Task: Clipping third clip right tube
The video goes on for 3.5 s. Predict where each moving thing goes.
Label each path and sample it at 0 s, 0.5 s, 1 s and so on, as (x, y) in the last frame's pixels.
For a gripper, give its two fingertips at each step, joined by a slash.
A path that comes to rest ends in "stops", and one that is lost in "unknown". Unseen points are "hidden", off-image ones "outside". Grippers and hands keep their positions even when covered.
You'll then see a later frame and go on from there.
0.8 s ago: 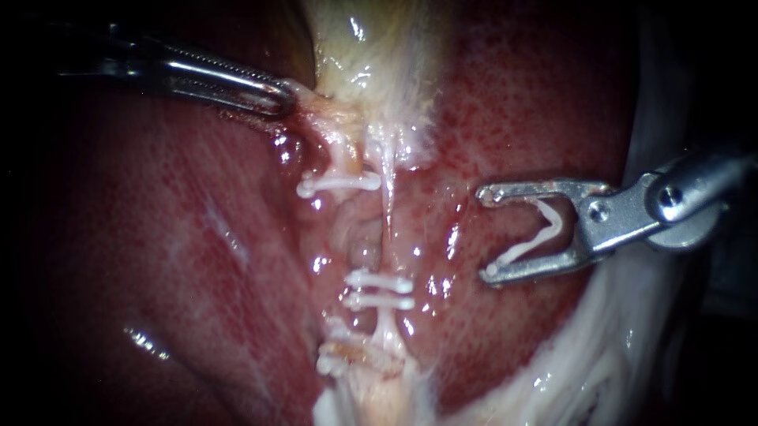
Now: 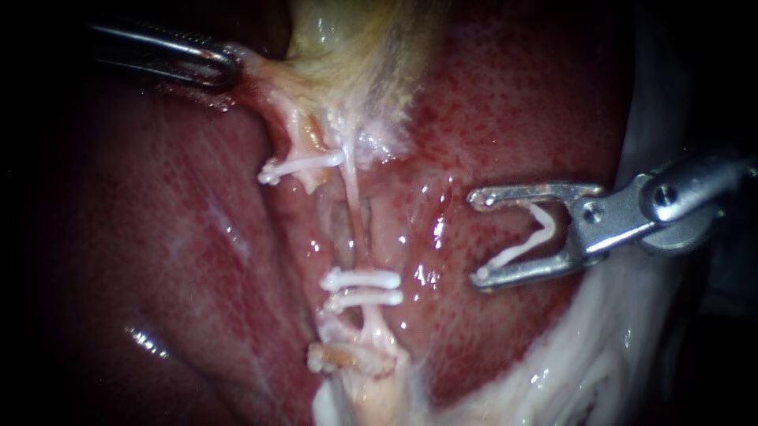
white surgical clip: (521, 230) (457, 238) (418, 217) (391, 218) (370, 225) (359, 226) (352, 231) (351, 231)
right gripper: (470, 199)/(474, 280) (413, 212)/(408, 281) (375, 194)/(367, 254) (345, 196)/(340, 253) (320, 204)/(318, 258) (309, 208)/(308, 258) (300, 225)/(298, 253) (298, 233)/(297, 248)

